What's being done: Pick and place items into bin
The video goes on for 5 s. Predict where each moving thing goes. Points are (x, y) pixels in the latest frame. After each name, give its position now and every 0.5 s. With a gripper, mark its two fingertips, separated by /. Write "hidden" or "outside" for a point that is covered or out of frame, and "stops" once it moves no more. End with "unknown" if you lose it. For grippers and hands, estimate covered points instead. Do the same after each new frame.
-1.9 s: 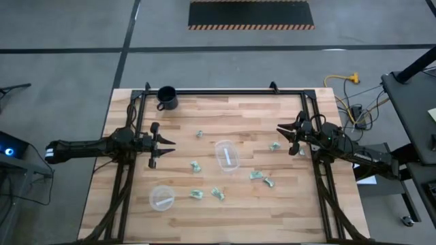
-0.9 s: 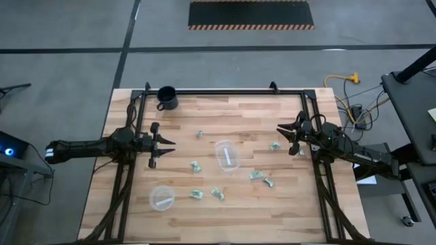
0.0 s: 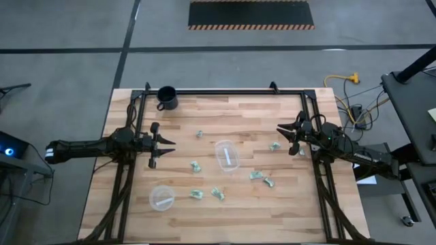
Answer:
robot's right gripper: (276, 129)/(277, 126) (276, 129)/(277, 126) (277, 128)/(277, 125) (280, 124)/(281, 121) (317, 112)/(316, 109) (365, 114)/(365, 110) (356, 84)/(356, 80) (304, 98)/(305, 95) (286, 111)/(286, 108) (286, 130)/(287, 127) (301, 147)/(302, 145)

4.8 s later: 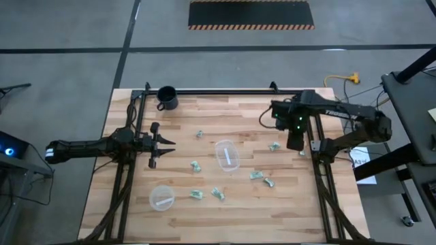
robot's right gripper: (295, 140)/(295, 138) (305, 150)/(306, 148) (305, 152)/(306, 146) (301, 154)/(303, 144) (300, 155)/(302, 145) (298, 153)/(299, 143) (298, 153)/(299, 143) (281, 156)/(282, 147) (289, 150)/(289, 139) (292, 150)/(293, 141) (294, 149)/(296, 140)

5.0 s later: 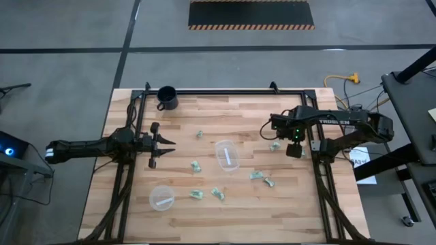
robot's right gripper: (294, 149)/(296, 140) (299, 153)/(301, 143) (300, 154)/(302, 145) (301, 155)/(303, 146) (301, 156)/(303, 146) (302, 156)/(304, 147) stops

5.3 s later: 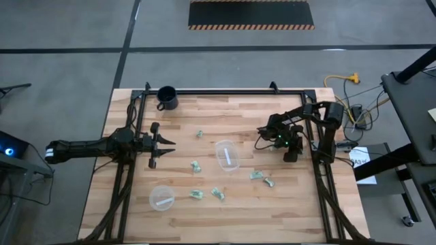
small crumpled green paper: (301, 152) (300, 152) hidden hidden hidden hidden (253, 133) (244, 135) (230, 147) (225, 150) (226, 151)
robot's right gripper: (300, 154)/(301, 152) (298, 156)/(298, 156) (292, 151)/(292, 150) (286, 145)/(286, 144) (269, 144)/(269, 143) (257, 138)/(257, 137) (252, 131)/(252, 130) (242, 134)/(242, 133) (228, 149)/(228, 148) (224, 150)/(224, 150) (225, 152)/(225, 150)

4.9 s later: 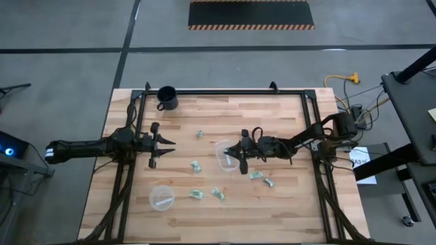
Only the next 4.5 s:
small crumpled green paper: (225, 150) (226, 157) (226, 165) stops
robot's right gripper: (225, 151)/(225, 150) (225, 153)/(225, 149) (229, 156)/(229, 150) (250, 162)/(251, 155) (258, 176)/(257, 168) (256, 180)/(255, 171) (260, 181)/(259, 171) (259, 181)/(259, 172) (259, 177)/(259, 173) (258, 175)/(258, 175)

